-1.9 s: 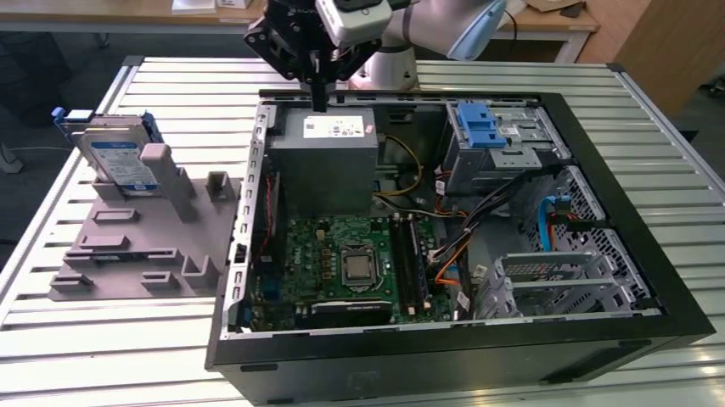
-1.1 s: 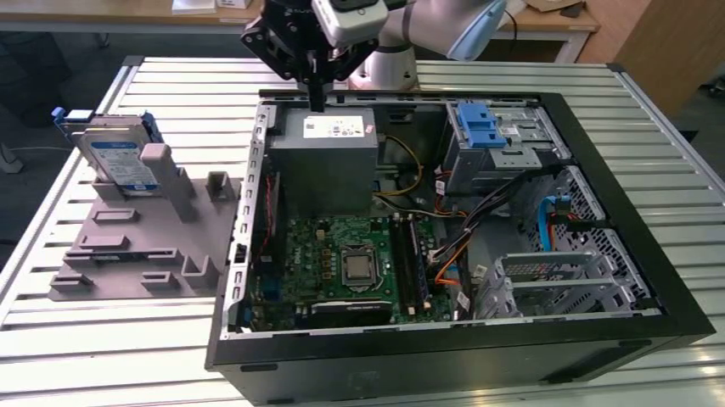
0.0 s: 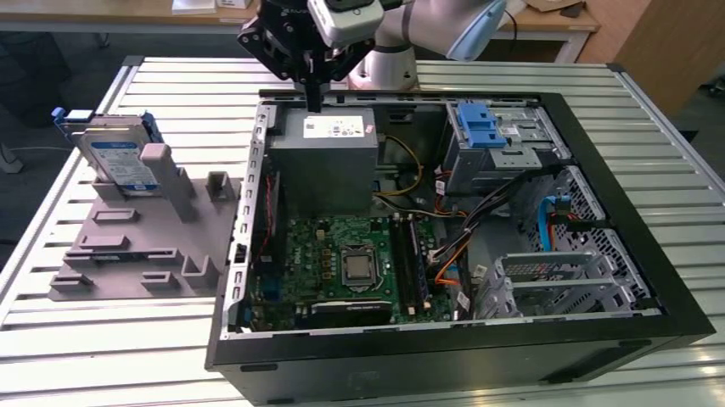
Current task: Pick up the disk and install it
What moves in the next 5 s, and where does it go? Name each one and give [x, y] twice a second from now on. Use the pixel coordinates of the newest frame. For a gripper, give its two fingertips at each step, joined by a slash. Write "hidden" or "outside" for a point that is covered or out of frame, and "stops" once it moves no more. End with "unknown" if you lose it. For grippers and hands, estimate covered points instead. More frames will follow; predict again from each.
gripper: [319, 108]/[318, 108] [318, 108]/[317, 108] [317, 108]/[316, 108] [312, 110]/[311, 110] [310, 110]/[309, 110] [309, 110]/[308, 110] [307, 110]/[307, 110] stops

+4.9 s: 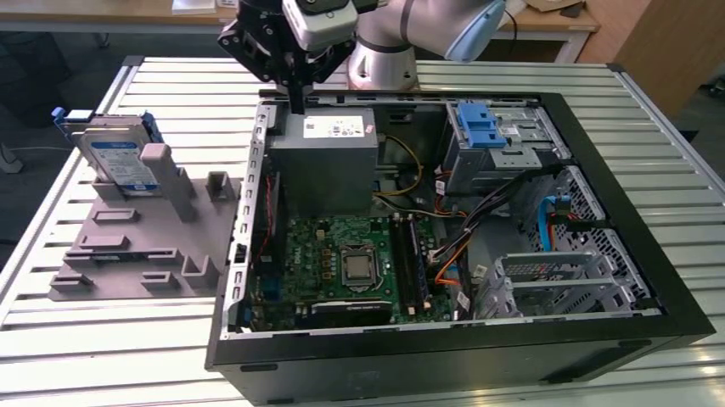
gripper: [303, 110]/[302, 110] [302, 110]/[301, 110] [301, 110]/[300, 110] [300, 110]/[299, 110] [299, 110]/[298, 110] [290, 111]/[290, 111] [289, 112]/[288, 112] stops

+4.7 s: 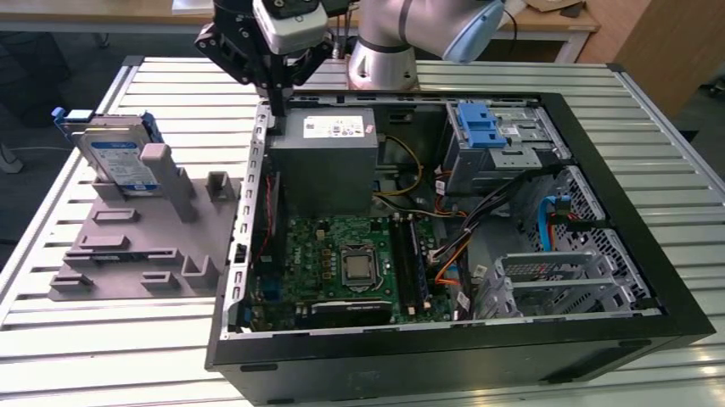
gripper: [284, 112]/[284, 112] [284, 113]/[283, 113] [283, 113]/[282, 113] [282, 114]/[281, 114] [278, 115]/[277, 115] [277, 115]/[276, 115] [276, 115]/[276, 115] [262, 118]/[262, 118] stops

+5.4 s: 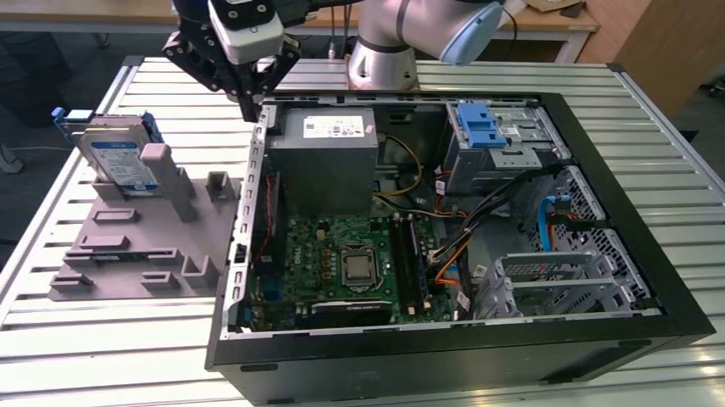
gripper: [257, 118]/[257, 118] [255, 117]/[255, 117] [254, 114]/[254, 114] [254, 114]/[253, 114] [252, 114]/[252, 114] [251, 114]/[250, 114] [250, 114]/[250, 114] [249, 114]/[248, 114] [246, 114]/[246, 114] stops

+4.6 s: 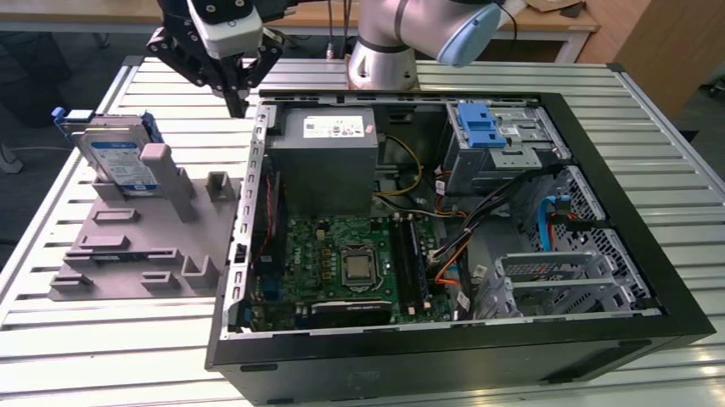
gripper: [244, 114]/[243, 114] [241, 113]/[241, 113] [232, 110]/[232, 110] [230, 110]/[229, 110] [226, 108]/[226, 108] [218, 107]/[218, 107] [213, 107]/[212, 107] [212, 107]/[212, 107] [212, 107]/[212, 107] [209, 107]/[208, 107] [200, 105]/[199, 104]

